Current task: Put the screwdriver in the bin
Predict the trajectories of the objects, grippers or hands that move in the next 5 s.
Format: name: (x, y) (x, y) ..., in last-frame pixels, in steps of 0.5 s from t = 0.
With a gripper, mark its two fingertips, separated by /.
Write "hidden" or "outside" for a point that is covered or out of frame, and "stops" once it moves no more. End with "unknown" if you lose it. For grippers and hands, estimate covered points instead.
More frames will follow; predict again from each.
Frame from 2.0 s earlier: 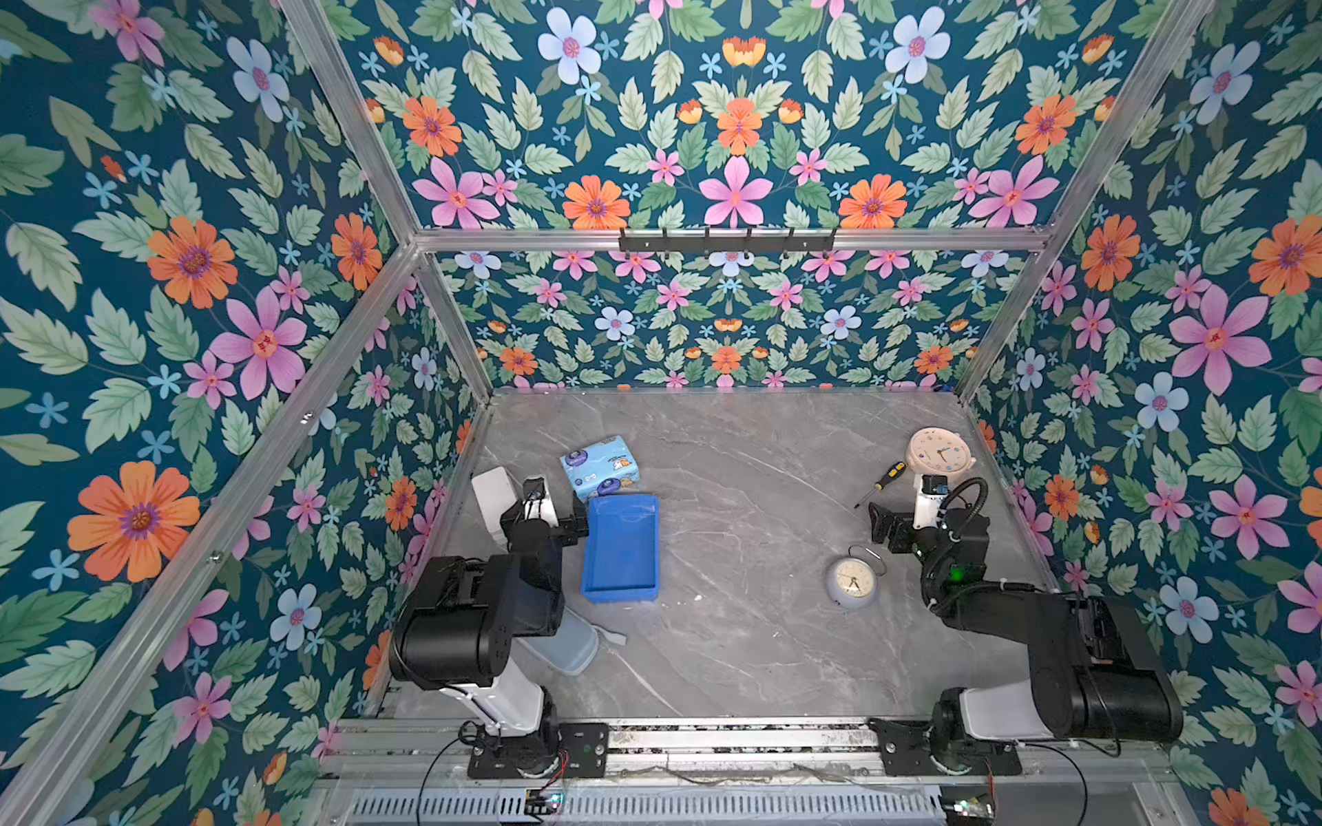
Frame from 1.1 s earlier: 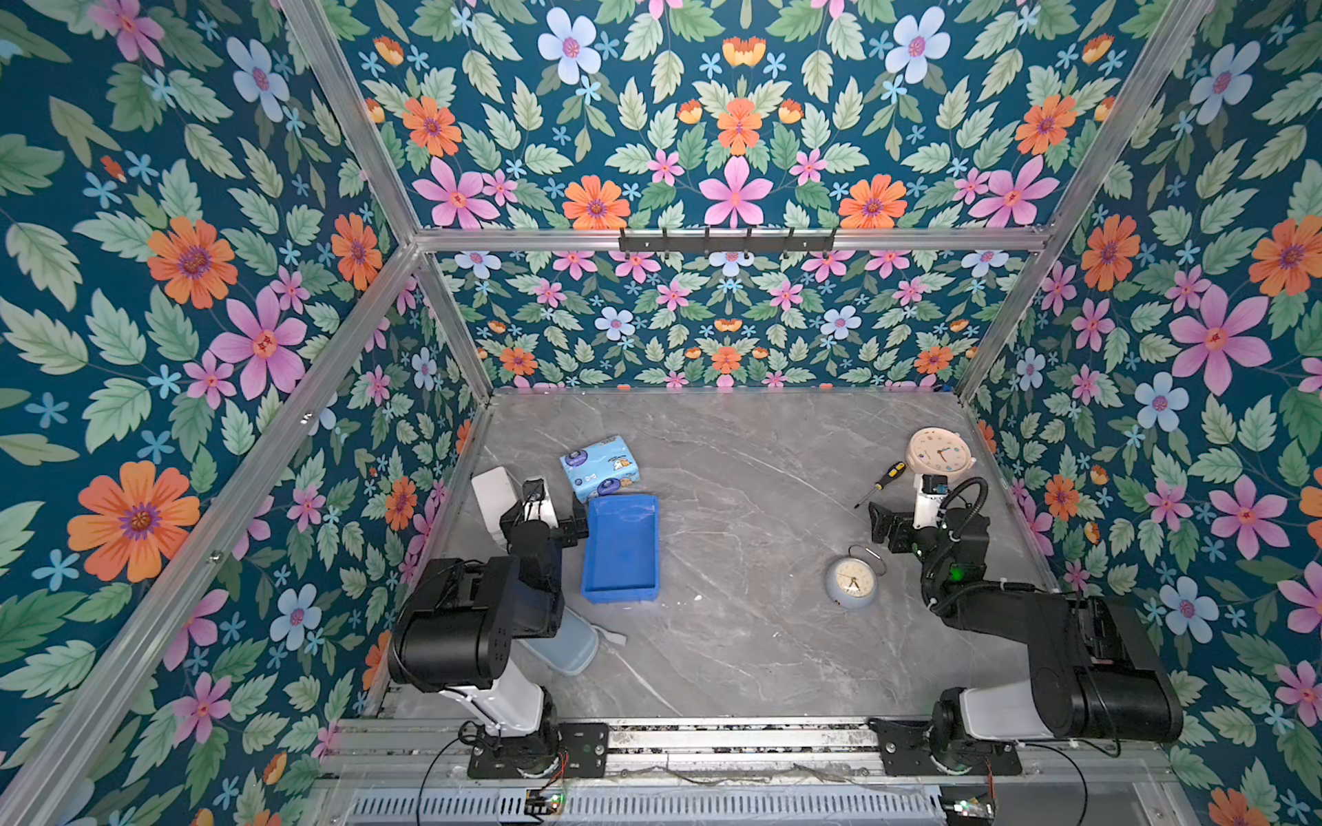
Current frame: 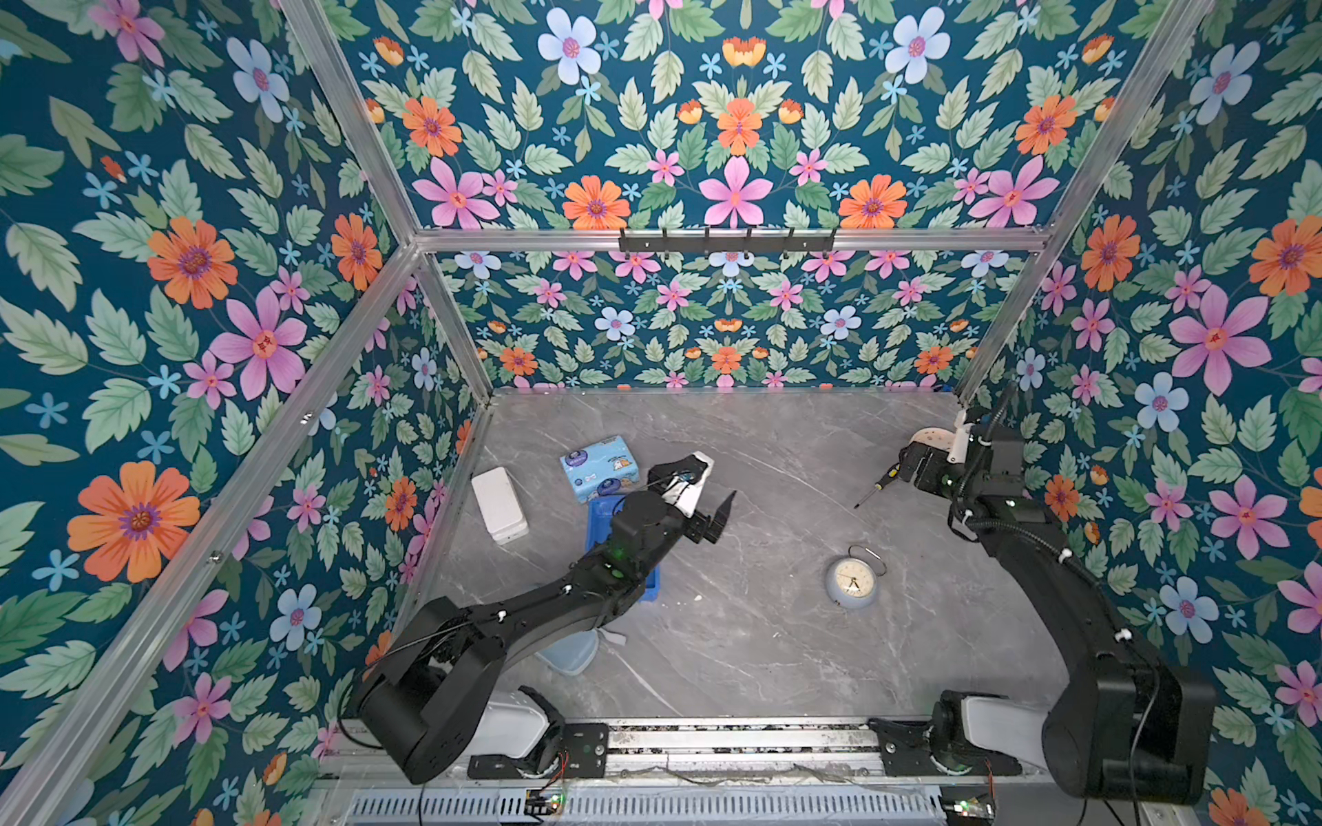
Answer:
black and yellow screwdriver: (884, 481) (884, 481) (884, 481) (884, 481) (884, 481) (886, 485) (884, 479) (861, 446) (804, 444) (758, 458) (754, 463)
robot's left gripper: (687, 462)/(733, 492) (779, 501)/(818, 546) (789, 508)/(827, 553) (789, 508)/(827, 553) (790, 509)/(828, 554) (786, 510)/(825, 553) (775, 501)/(819, 539) (747, 487)/(792, 510) (726, 473)/(765, 488) (745, 472)/(770, 485) (755, 475)/(767, 481)
robot's right gripper: (902, 452)/(951, 469) (894, 456)/(938, 481) (887, 464)/(917, 481) (884, 464)/(906, 476) (889, 469)/(902, 475) (892, 471)/(901, 476) (889, 458)/(898, 463) (862, 421)/(871, 423) (791, 417)/(800, 415) (742, 444)/(749, 437) (735, 447)/(741, 439)

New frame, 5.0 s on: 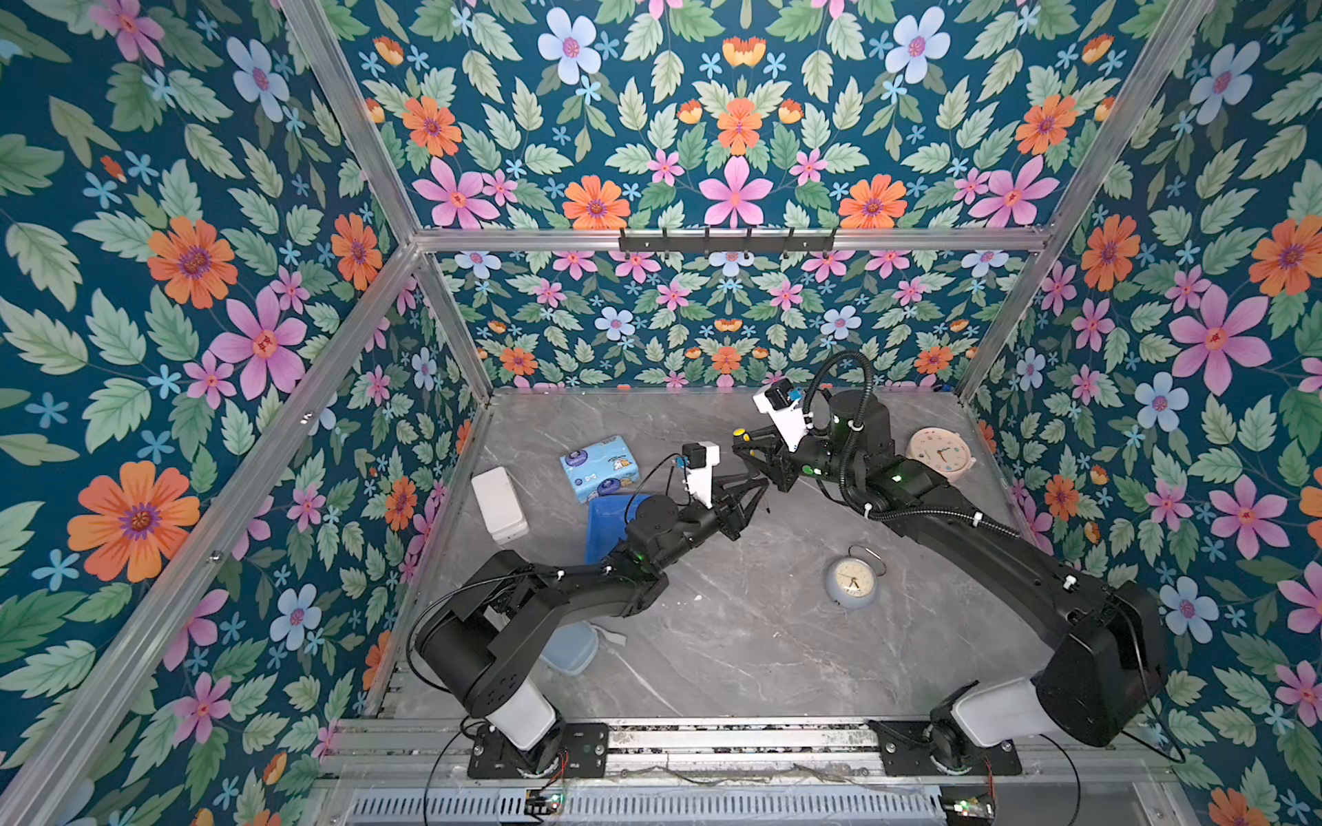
black and yellow screwdriver: (754, 463) (750, 466) (734, 468) (667, 481) (620, 515) (609, 537) stops
robot's left gripper: (755, 475)/(767, 481) (759, 475)/(761, 476) (743, 479)/(748, 481) (670, 485)/(677, 486) (612, 528)/(619, 527) (608, 543)/(614, 542) (600, 549)/(609, 549) (585, 526)/(612, 525) (571, 489)/(616, 486) (542, 488)/(598, 486) (522, 518)/(577, 512)
robot's right gripper: (735, 447)/(741, 439) (735, 453)/(741, 446) (732, 467)/(759, 433) (734, 493)/(759, 449) (699, 525)/(717, 473) (683, 549)/(696, 494) (682, 552)/(696, 498) (684, 550)/(700, 497) (737, 504)/(766, 464) (824, 479)/(870, 466) (867, 486)/(917, 485)

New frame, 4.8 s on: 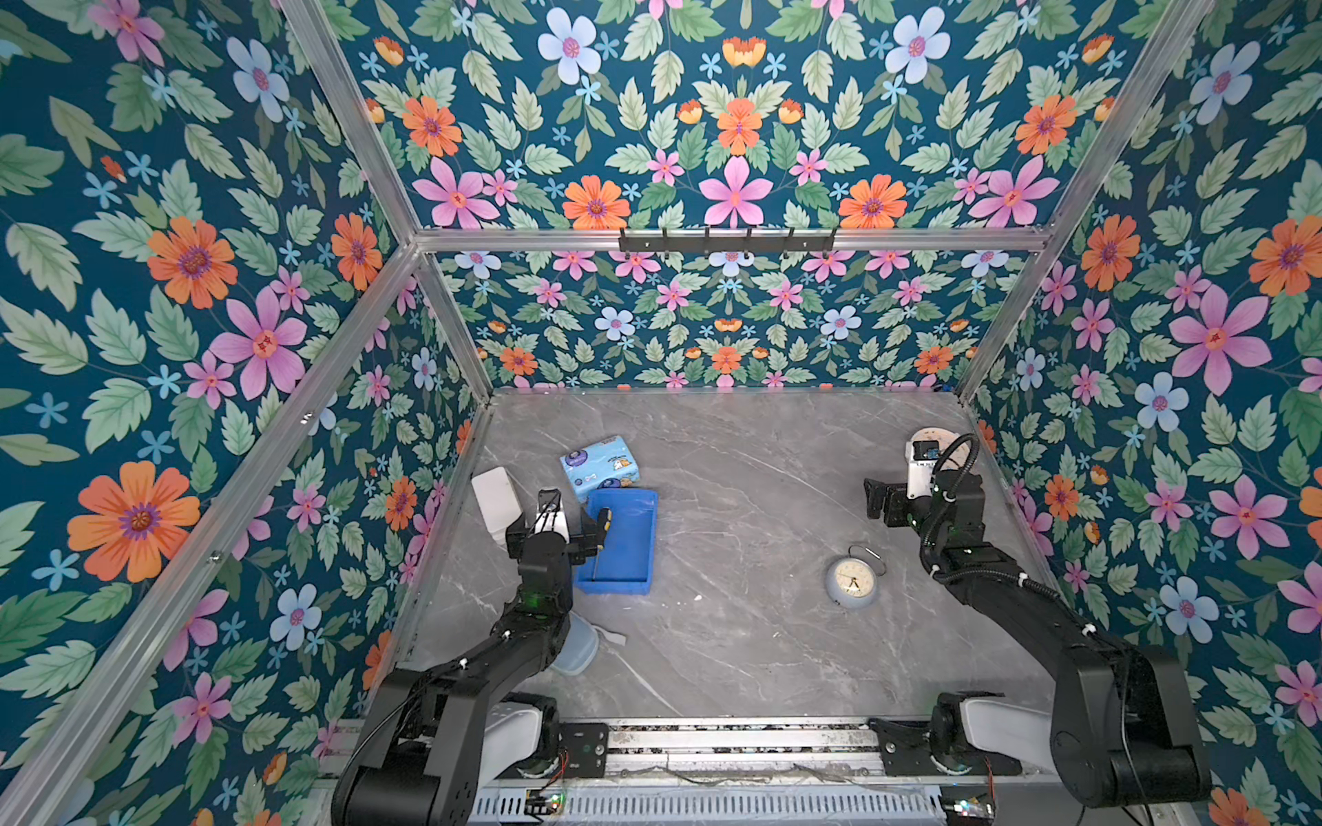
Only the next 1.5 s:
robot's right gripper: (865, 481)/(915, 479) (875, 495)/(925, 497) (878, 516)/(926, 520) (879, 507)/(928, 512)

